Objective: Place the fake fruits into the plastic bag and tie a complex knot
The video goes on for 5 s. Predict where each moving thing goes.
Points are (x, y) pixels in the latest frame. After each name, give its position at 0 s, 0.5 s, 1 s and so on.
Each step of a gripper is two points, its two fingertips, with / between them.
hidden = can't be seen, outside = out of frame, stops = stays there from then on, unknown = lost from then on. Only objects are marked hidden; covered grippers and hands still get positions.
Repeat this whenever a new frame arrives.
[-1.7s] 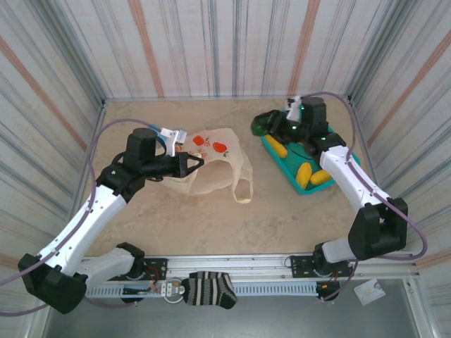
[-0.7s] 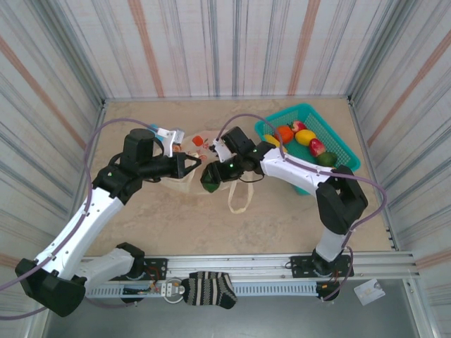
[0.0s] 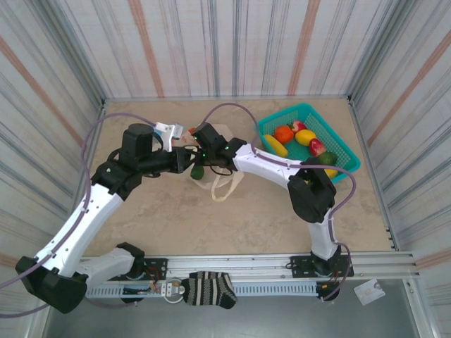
yellow lemon: (305, 137) (305, 137) (305, 137) hidden (305, 137) (305, 137) (305, 137) (305, 134) (294, 125) (244, 130) (226, 141)
red and yellow peach: (317, 147) hidden hidden hidden (317, 149) (318, 148) (319, 148) (315, 146) (302, 139) hidden hidden
robot's right gripper: (183, 157)/(205, 157) (195, 153)/(210, 153) (228, 135)/(240, 136) (299, 124)/(311, 138) (306, 126)/(311, 145) (305, 127)/(305, 145) (305, 133)/(304, 147) (305, 130)/(305, 143) (298, 114)/(300, 128) (226, 141)/(234, 142) (201, 183)/(209, 180)

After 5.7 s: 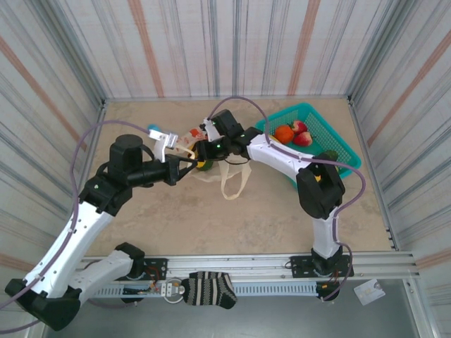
yellow lemon: (200, 158) hidden hidden (192, 171) (192, 171) (193, 169) (194, 168) (194, 168) (194, 167) (195, 167) hidden
red and yellow peach: (302, 139) (302, 139) (302, 139) hidden (302, 139) (303, 139) (304, 137) (308, 132) (275, 140) (226, 154) (214, 163)
robot's right gripper: (189, 158)/(201, 157) (187, 159)/(205, 157) (206, 159)/(220, 157) (257, 126)/(271, 130) (304, 131)/(312, 146) (302, 131)/(307, 146) (302, 136)/(306, 149) (307, 135)/(311, 146) (282, 118)/(291, 127) (218, 162)/(227, 160) (203, 169)/(212, 166)

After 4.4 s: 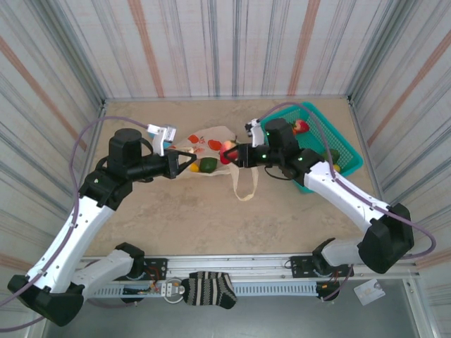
red and yellow peach: (228, 152) (216, 161) (204, 171) (199, 174) (199, 173) (199, 176) (199, 176) stops
long yellow mango: hidden hidden (278, 144) (278, 144) (278, 144) (278, 144) (278, 144) (278, 144) (277, 145) (276, 145) (272, 135)
robot's left gripper: (195, 158)/(195, 158) (193, 158)/(193, 158) (195, 161)/(195, 161) (197, 159)/(197, 159) (197, 158)/(197, 158) (197, 158)/(197, 158) (198, 157)/(198, 157) (203, 161)/(203, 161) stops
robot's right gripper: (225, 155)/(234, 154) (206, 171)/(214, 168) (195, 167)/(204, 164) (194, 176)/(207, 169) (201, 167)/(218, 160) (237, 140)/(250, 137) (285, 140)/(302, 146) (279, 133)/(293, 136) (267, 140)/(280, 140) (270, 147)/(282, 147) (270, 129)/(279, 129)

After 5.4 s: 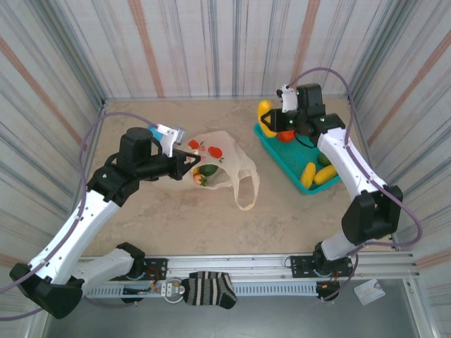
long yellow mango: (266, 118) (247, 139) (228, 159) (209, 180) (211, 179) stops
teal plastic basket: (307, 148) (307, 148) (307, 148) (307, 148) (307, 148) (307, 148) (307, 148) (296, 131) (281, 113) stops
orange fruit: (285, 133) (286, 133) (286, 133) (287, 133) (287, 133) (287, 133) (287, 133) (279, 119) (270, 102) (266, 102) (265, 102)
small red apple: hidden hidden hidden (300, 127) (300, 127) (300, 127) (300, 127) (293, 115) (283, 101) (280, 99) (279, 99)
round green avocado: (327, 157) (327, 157) (327, 157) (327, 157) (327, 157) (327, 157) (327, 157) (315, 138) (297, 115) (288, 111) (286, 111)
ridged yellow fruit: (308, 175) (308, 175) (308, 175) (308, 175) (308, 175) (308, 175) (308, 175) (296, 155) (281, 130) (274, 125) (271, 124)
smooth yellow mango: (326, 174) (326, 174) (326, 174) (326, 174) (326, 174) (326, 174) (326, 174) (314, 154) (296, 130) (286, 127) (282, 127)
robot's left gripper: (199, 159)/(199, 159) (196, 158)/(196, 158) (195, 158)/(195, 158) (194, 159)/(195, 159) (194, 158)/(194, 158) (192, 159)/(192, 159) (193, 164)/(193, 164) (193, 164)/(193, 164) (193, 163)/(193, 163) (190, 162)/(190, 162) (188, 161)/(188, 161)
robot's right gripper: (261, 119)/(270, 118) (212, 161)/(215, 156) (201, 173)/(205, 166) (199, 181)/(206, 169) (206, 160)/(210, 154) (271, 140)/(271, 140) (334, 168)/(334, 168) (329, 188)/(329, 188) (318, 138)/(318, 139) (262, 150)/(275, 149) (241, 220)/(242, 205)

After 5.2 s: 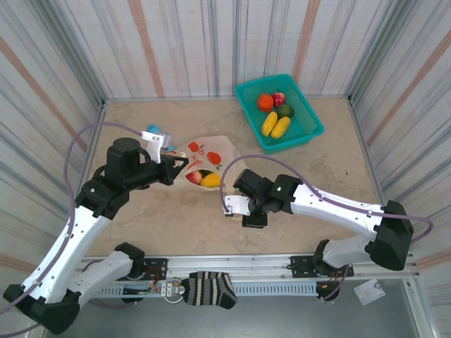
translucent plastic bag with red fruit print: (214, 165) (214, 165) (214, 165) (204, 158) (209, 156) (227, 164) (230, 169) (231, 171) stops
dark green avocado: (205, 175) (205, 175) (205, 175) hidden hidden hidden hidden hidden hidden hidden (228, 195)
yellow lemon: hidden hidden hidden hidden (183, 163) hidden hidden hidden (208, 190) stops
red and yellow peach: (195, 177) (195, 177) (195, 177) (193, 171) (192, 165) hidden hidden hidden hidden (215, 201) (215, 203)
long yellow mango: (212, 180) (212, 180) (212, 180) (212, 170) (211, 163) hidden (237, 168) (233, 176) (226, 180) stops
robot's left gripper: (187, 161)/(187, 161) (185, 161)/(185, 161) (184, 160)/(184, 160) (183, 158)/(183, 158) (167, 122)/(167, 122) (177, 114)/(177, 114) (184, 114)/(184, 114) (200, 122)/(203, 124) (206, 140)/(207, 142) (208, 140)/(208, 140) (213, 149)/(213, 149)
robot's right gripper: (245, 225)/(244, 208) (239, 222)/(238, 209) (241, 224)/(240, 213) (239, 196)/(239, 196) (248, 104)/(248, 104) (257, 93)/(257, 93) (258, 101)/(267, 100) (256, 107)/(267, 104) (263, 105)/(271, 104) (256, 118)/(265, 116) (227, 132)/(233, 134)

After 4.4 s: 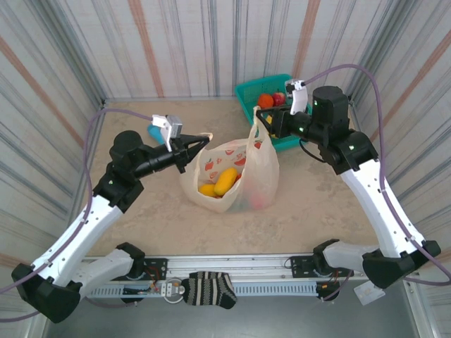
robot's left gripper: (208, 140)/(208, 140) (212, 147)/(212, 147) (210, 146)/(210, 146) (210, 145)/(210, 145) (211, 145)/(211, 145) (211, 145)/(211, 145) (211, 146)/(211, 146) (184, 138)/(201, 154) (201, 132)/(220, 151) (217, 143)/(223, 153) (223, 147)/(227, 154)
robot's right gripper: (258, 114)/(268, 112) (234, 131)/(241, 131) (216, 134)/(221, 137) (211, 136)/(213, 139) (209, 136)/(212, 139) (209, 138)/(211, 140) (210, 139)/(210, 139) (212, 128)/(212, 128) (209, 122)/(209, 122) (214, 119)/(214, 119) (214, 118)/(214, 118)

